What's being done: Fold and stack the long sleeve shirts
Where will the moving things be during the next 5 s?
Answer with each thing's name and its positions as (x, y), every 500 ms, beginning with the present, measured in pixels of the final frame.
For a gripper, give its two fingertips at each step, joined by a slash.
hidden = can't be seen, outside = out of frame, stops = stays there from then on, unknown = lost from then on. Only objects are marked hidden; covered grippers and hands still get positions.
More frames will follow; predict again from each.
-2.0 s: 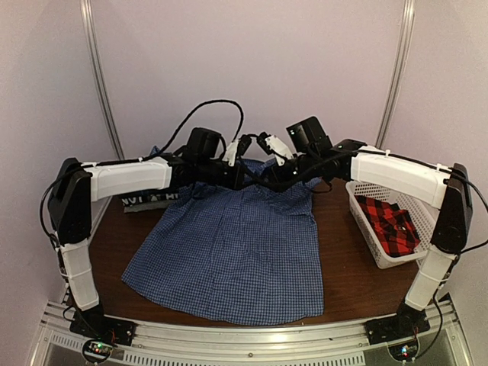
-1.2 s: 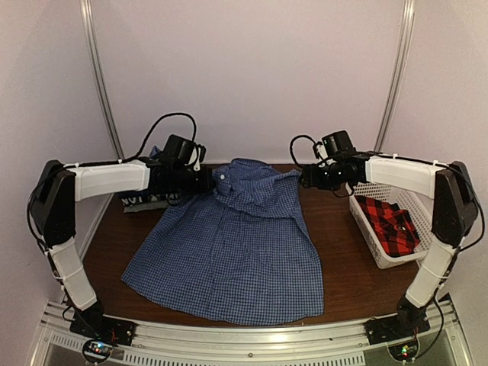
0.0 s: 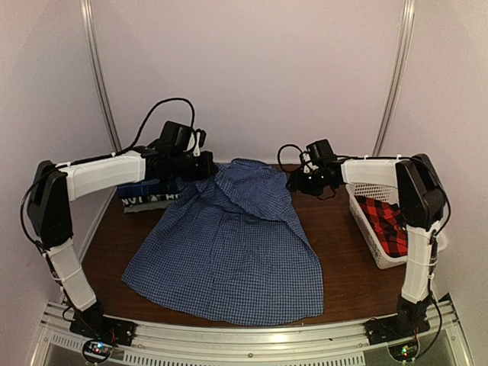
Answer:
blue checked long sleeve shirt: (228, 247) (229, 242) (230, 241) (229, 241) (228, 240) (225, 239) (221, 237) (219, 236) stops
robot's left gripper: (218, 170)/(218, 170) (284, 126)/(284, 126) (284, 118)/(284, 118) (278, 118)/(278, 118) (272, 116)/(272, 116) (269, 105)/(269, 105) (241, 113)/(241, 113) (223, 112)/(223, 112) (222, 104)/(222, 104) (223, 103)/(223, 103) (226, 133)/(226, 133)
robot's right gripper: (288, 186)/(303, 189) (312, 224)/(329, 227) (311, 272)/(327, 273) (313, 301)/(324, 302) (318, 305)/(318, 305) (339, 292)/(339, 292) (283, 282)/(283, 282) (266, 295)/(266, 295) (252, 296)/(252, 296) (243, 296)/(244, 295) (235, 273)/(252, 268)

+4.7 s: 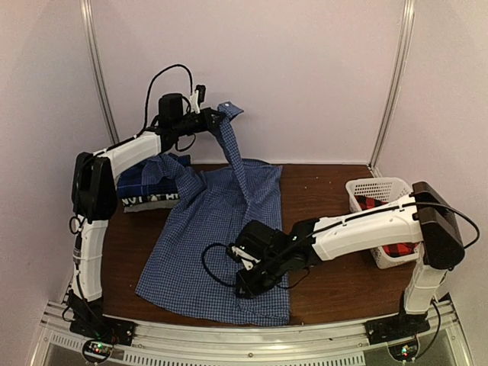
robot's left gripper: (224, 116)/(224, 116) (224, 149)/(224, 149) (224, 157)/(224, 157) (249, 212)/(250, 213) (245, 231)/(252, 236) (220, 220)/(232, 220) (212, 225)/(224, 222) (220, 231)/(230, 228) (227, 232)/(229, 232) (227, 231)/(229, 231) (235, 213)/(237, 212)
robot's right gripper: (237, 295)/(244, 292) (262, 210)/(279, 212) (268, 194)/(284, 198) (270, 204)/(286, 209) (269, 217)/(286, 219) (248, 225)/(264, 221) (240, 227)/(254, 222) (241, 249)/(254, 242) (242, 237)/(260, 227) (241, 235)/(255, 227) (252, 241)/(252, 241)

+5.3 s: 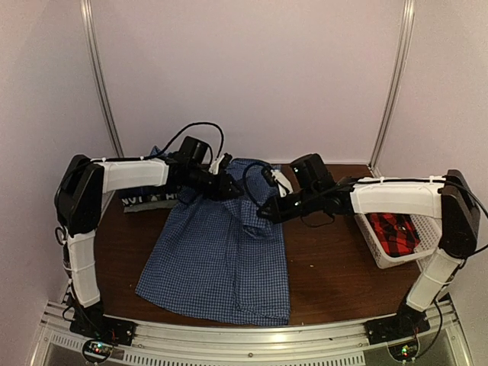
robot's left gripper: (237, 196)/(243, 193) (206, 180)/(215, 174) (206, 195)/(215, 188) (218, 176)/(228, 168) (231, 185)/(242, 181) (231, 189)/(243, 187) (234, 187)/(248, 187) (236, 191)/(253, 195) (235, 191)/(246, 194) (239, 188)/(255, 191) (240, 195)/(254, 199)
robot's right gripper: (258, 214)/(258, 213) (242, 129)/(242, 129) (224, 129)/(224, 129) (228, 158)/(228, 158) (233, 202)/(233, 202) (251, 231)/(251, 231) (251, 240)/(252, 240) (251, 242)/(251, 242) stops

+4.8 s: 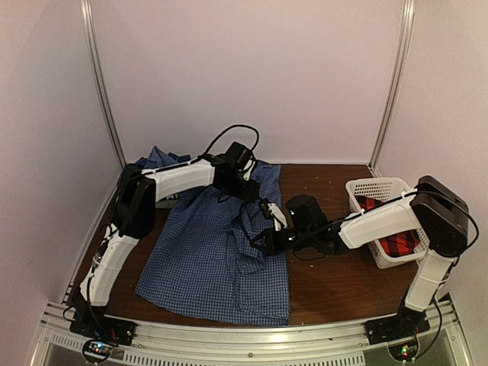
robot's left gripper: (241, 193)/(257, 197) (240, 191)/(244, 192) (234, 183)/(234, 183) (223, 180)/(223, 180) (217, 171)/(218, 171) (215, 171)/(233, 171) (213, 181)/(230, 180) (219, 208)/(230, 206) (225, 208)/(233, 206) (225, 204)/(233, 204) (231, 197)/(239, 198)
robot's right gripper: (250, 244)/(251, 244) (250, 244)/(250, 244) (251, 243)/(251, 243) (251, 242)/(251, 242) (249, 226)/(249, 226) (274, 208)/(275, 208) (292, 208)/(292, 208) (298, 219)/(298, 219) (288, 173)/(288, 173) (270, 142)/(270, 143) (268, 141)/(268, 141)

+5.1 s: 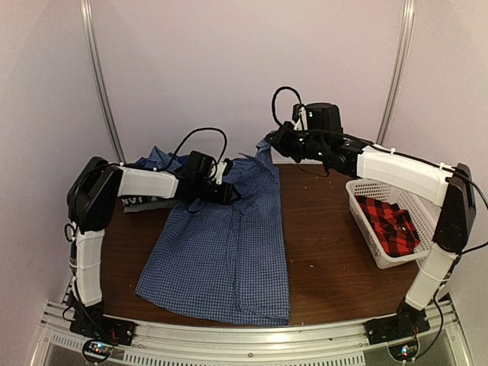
robot's left gripper: (232, 197)/(240, 198) (234, 201)/(240, 202) (234, 202)/(239, 203) (235, 205)/(240, 207) (235, 207)/(239, 208) (228, 211)/(228, 211) (222, 210)/(222, 210) (216, 211)/(223, 209) (210, 211)/(218, 208) stops
robot's right gripper: (268, 138)/(268, 138) (267, 139)/(267, 139) (267, 138)/(268, 138) (267, 139)/(267, 139) (267, 138)/(267, 138) (269, 147)/(269, 147) (279, 189)/(279, 189) (286, 227)/(300, 232) (277, 232)/(293, 227) (274, 261)/(289, 251) (280, 257)/(287, 252)

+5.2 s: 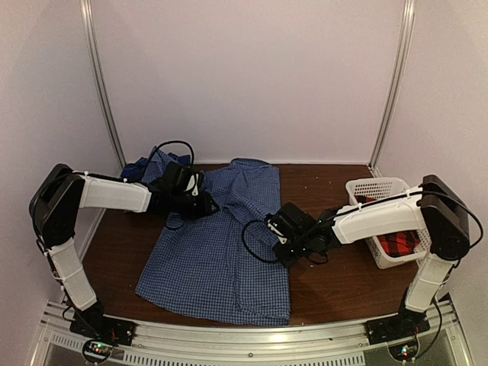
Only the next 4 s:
robot's left gripper: (211, 211)/(219, 209) (211, 211)/(219, 208) (216, 209)/(223, 206) (221, 215)/(228, 212) (224, 213)/(231, 210) (225, 211)/(232, 208) (226, 210)/(233, 207) (224, 220)/(232, 217) (228, 224)/(232, 222)
robot's right gripper: (280, 253)/(284, 251) (275, 255)/(275, 255) (256, 276)/(265, 270) (288, 245)/(300, 243) (294, 277)/(301, 277) (290, 272)/(290, 272) (275, 282)/(275, 282) stops

